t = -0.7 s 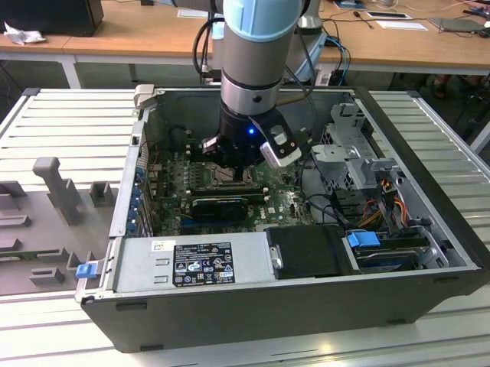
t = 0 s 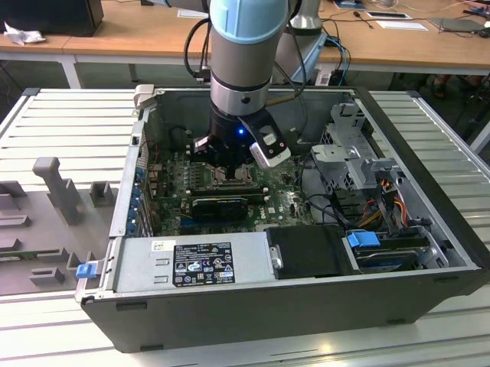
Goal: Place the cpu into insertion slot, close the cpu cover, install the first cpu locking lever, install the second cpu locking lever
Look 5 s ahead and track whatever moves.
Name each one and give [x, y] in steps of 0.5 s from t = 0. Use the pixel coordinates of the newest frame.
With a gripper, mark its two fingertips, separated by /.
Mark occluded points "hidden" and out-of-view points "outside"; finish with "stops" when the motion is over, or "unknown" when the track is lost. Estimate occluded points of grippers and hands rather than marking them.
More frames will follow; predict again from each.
gripper: [230, 177]/[229, 177] [228, 176]/[228, 176] [227, 177]/[226, 177] [225, 178]/[225, 178] [221, 181]/[221, 181] [218, 184]/[217, 184] stops

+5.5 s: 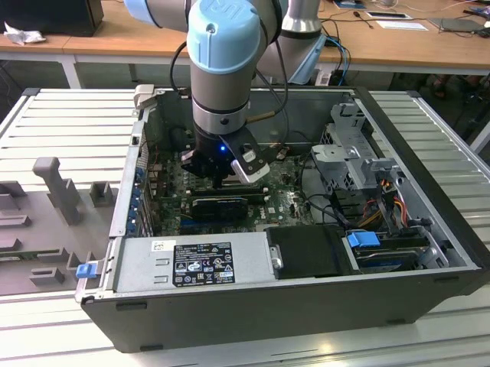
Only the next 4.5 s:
gripper: [217, 186]/[217, 186] [217, 186]/[216, 186] [216, 187]/[216, 187] [215, 187]/[214, 187] [210, 187]/[210, 187] [210, 187]/[210, 187] [210, 186]/[210, 186] [210, 184]/[210, 184] [210, 180]/[210, 180] [210, 177]/[210, 177]

